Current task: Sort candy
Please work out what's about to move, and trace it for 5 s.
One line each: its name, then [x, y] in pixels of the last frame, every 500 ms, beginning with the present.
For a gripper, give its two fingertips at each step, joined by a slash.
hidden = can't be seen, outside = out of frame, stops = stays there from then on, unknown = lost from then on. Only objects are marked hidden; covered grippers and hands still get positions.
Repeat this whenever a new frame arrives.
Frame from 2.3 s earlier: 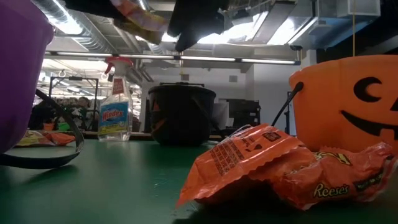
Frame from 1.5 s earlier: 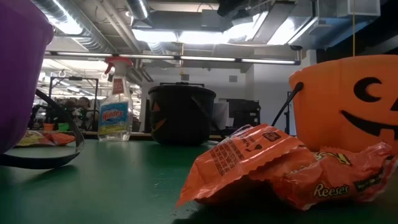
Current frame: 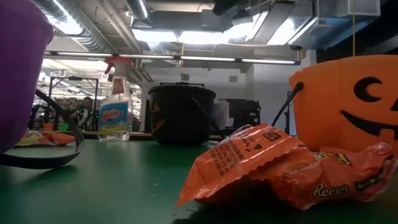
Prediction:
robot's right gripper: [213, 1]/[216, 15] outside outside/[225, 1] outside outside outside outside/[204, 1] outside/[204, 0] outside outside outside

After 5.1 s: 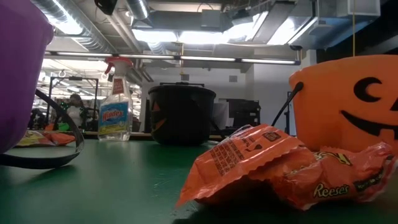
orange Reese's candy packet: [241, 164] [241, 164] [241, 164] [241, 164] [241, 164] [240, 164] [226, 161] [222, 150] [219, 138] [193, 164] [193, 164]
orange Reese's candy packet: [330, 176] [330, 176] [330, 176] [330, 176] [330, 176] [329, 176] [327, 173] [273, 118] [211, 55] [212, 15] [265, 14]
robot's right gripper: outside outside outside [277, 59]/[241, 86] [300, 118]/[246, 111] [280, 154]/[232, 129] [249, 179]/[211, 146] [231, 168]/[220, 157] [206, 122]/[205, 120] [232, 38]/[231, 38] [281, 41]/[280, 41]

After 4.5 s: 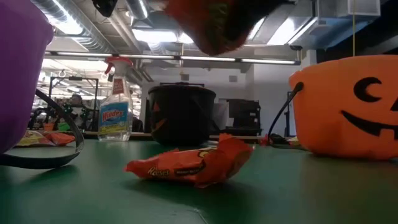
orange Reese's candy packet: [208, 16] [261, 14] hidden [320, 3] [341, 25] hidden hidden hidden hidden hidden hidden
robot's right gripper: [227, 36]/[227, 36] [280, 45]/[279, 45] outside outside [354, 36]/[353, 36] [365, 46]/[360, 57] outside outside outside outside outside

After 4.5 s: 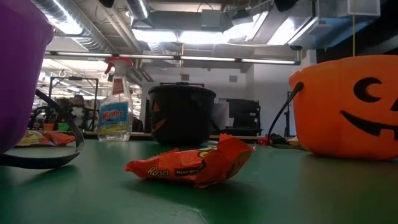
robot's right gripper: outside outside outside outside/[214, 2] outside/[222, 18] outside/[233, 16] outside/[225, 10] outside/[222, 11] outside/[219, 14] outside/[217, 20] outside/[212, 12]

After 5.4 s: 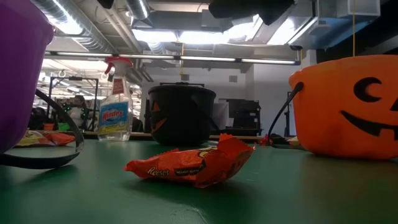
orange Reese's candy packet: [193, 164] [193, 164] [193, 164] [193, 164] [193, 164] [193, 164] [193, 164] [193, 164] [190, 163] [184, 161] [190, 130]
robot's right gripper: outside/[212, 12] outside/[212, 11] outside/[211, 9] outside/[204, 18] outside/[207, 24] outside/[213, 29] outside/[198, 40] [253, 135]/[206, 119] [241, 205]/[205, 159] [216, 183]/[203, 162] [209, 169]/[205, 164]

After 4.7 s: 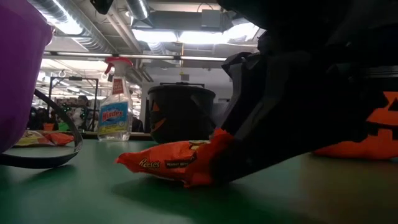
orange Reese's candy packet: [182, 161] [196, 110] [210, 59] [248, 24] [310, 31] [339, 50] hidden hidden hidden hidden hidden
robot's left gripper: outside outside outside outside outside outside outside outside [141, 1]/outside outside outside
robot's right gripper: [213, 178]/[204, 164] [190, 135]/[188, 133] [202, 15]/[200, 18] [261, 24]/[258, 25] [332, 18]/[330, 20] [354, 63]/[353, 63] [357, 69]/[354, 70] [339, 41]/[338, 47] outside [275, 3]/[278, 12] [258, 14]/[261, 22]

